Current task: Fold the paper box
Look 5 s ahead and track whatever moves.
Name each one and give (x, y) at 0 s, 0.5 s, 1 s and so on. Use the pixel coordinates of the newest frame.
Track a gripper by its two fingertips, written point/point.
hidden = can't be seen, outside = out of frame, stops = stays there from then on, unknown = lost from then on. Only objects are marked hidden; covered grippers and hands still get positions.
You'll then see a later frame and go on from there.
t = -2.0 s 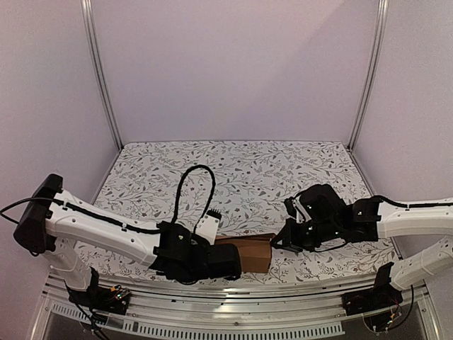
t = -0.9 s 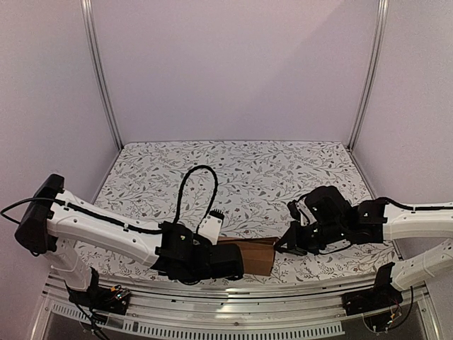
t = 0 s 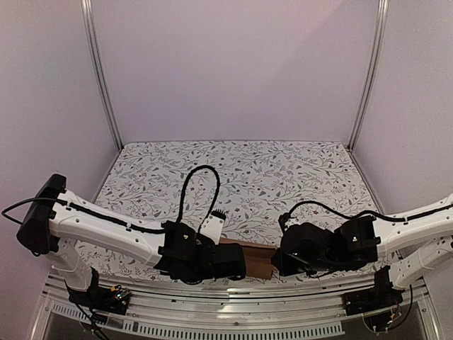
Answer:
brown paper box: (246, 258) (249, 258) (253, 259) (251, 249) (242, 238) stops
robot's left gripper: (209, 249)/(209, 249) (213, 250)/(213, 250) (216, 251)/(216, 251) (214, 247)/(214, 247) (206, 236)/(206, 236) stops
robot's right gripper: (272, 262)/(276, 261) (271, 262)/(288, 256) (274, 269)/(287, 263) (272, 253)/(279, 250) (262, 249)/(268, 246) (265, 234)/(268, 232) (269, 200)/(269, 200) (265, 221)/(265, 221) (275, 211)/(275, 211) (282, 212)/(282, 212) (270, 225)/(270, 225)

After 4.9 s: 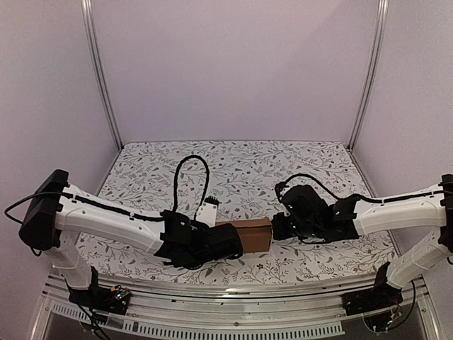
robot's left gripper: (207, 235)/(207, 235) (206, 235)/(206, 235) (207, 234)/(207, 234) (206, 234)/(206, 234) (206, 234)/(206, 234) (207, 234)/(207, 234) (205, 233)/(209, 234) (197, 233)/(213, 238) (190, 248)/(210, 261) (194, 245)/(205, 253) (208, 238)/(208, 238)
robot's right gripper: (271, 224)/(271, 224) (272, 227)/(272, 227) (271, 229)/(271, 229) (271, 231)/(271, 231) (274, 214)/(274, 214) (266, 228)/(266, 228) (261, 221)/(261, 221) (254, 226)/(254, 226) stops

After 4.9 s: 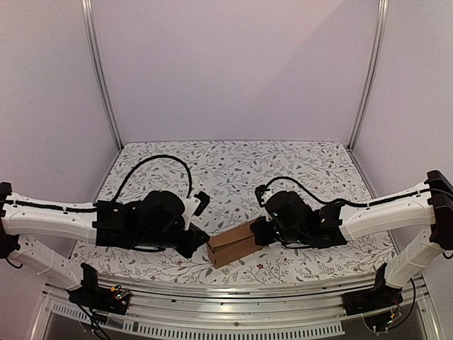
robot's left gripper: (208, 238)/(208, 238) (205, 256)/(205, 256) (218, 235)/(218, 235) (218, 246)/(218, 246) (214, 242)/(214, 242) (218, 249)/(218, 249) (217, 239)/(217, 239) (227, 241)/(227, 241) (229, 240)/(229, 240) (223, 235)/(223, 235) (217, 216)/(217, 216)
robot's right gripper: (252, 227)/(252, 227) (252, 227)/(252, 227) (252, 227)/(252, 227) (251, 227)/(251, 227) (250, 227)/(250, 227) (250, 227)/(250, 227) (254, 225)/(254, 225) (267, 209)/(267, 209) (264, 219)/(264, 219) (269, 216)/(269, 216) (267, 236)/(267, 236)

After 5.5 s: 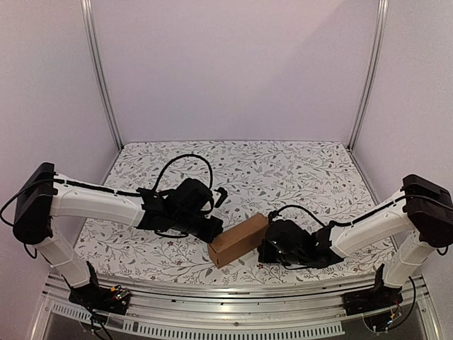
brown paper box: (239, 240) (233, 237) (229, 237) (230, 236) (230, 236) (227, 236) (222, 235) (221, 235) (224, 235) (226, 233) (233, 238)
robot's left gripper: (221, 230)/(221, 230) (223, 232)/(223, 232) (218, 229)/(218, 229) (224, 225)/(224, 225) (222, 223)/(222, 223) (214, 217)/(214, 217) (214, 223)/(214, 223) (207, 221)/(207, 221) (214, 233)/(214, 233) (220, 229)/(220, 229) (224, 225)/(224, 225)
robot's right gripper: (259, 249)/(259, 249) (242, 234)/(242, 234) (242, 230)/(242, 230) (244, 235)/(244, 235) (241, 242)/(241, 242) (239, 243)/(239, 243) (233, 244)/(233, 244) (232, 244)/(232, 244) (232, 244)/(232, 244) (235, 241)/(235, 241) (254, 240)/(254, 240)

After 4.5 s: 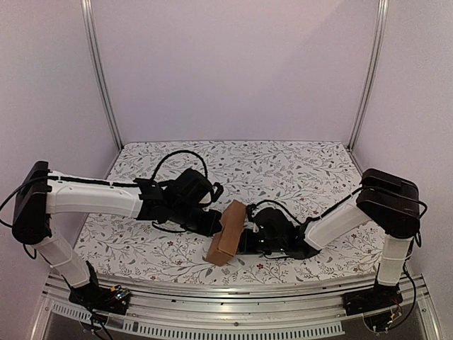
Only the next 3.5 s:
brown paper box: (226, 233) (234, 239) (235, 236) (235, 231) (234, 226) stops
robot's left gripper: (221, 229)/(221, 229) (224, 225)/(224, 225) (210, 227)/(210, 227) (215, 238)/(215, 238) (218, 227)/(218, 227) (207, 218)/(213, 219) (182, 189)/(209, 194) (152, 167)/(180, 173)
robot's right gripper: (236, 241)/(236, 241) (255, 241)/(255, 241) (265, 243)/(265, 243) (250, 238)/(251, 238) (250, 225)/(250, 225) (260, 216)/(267, 216) (276, 192)/(303, 187) (314, 172)/(344, 170)

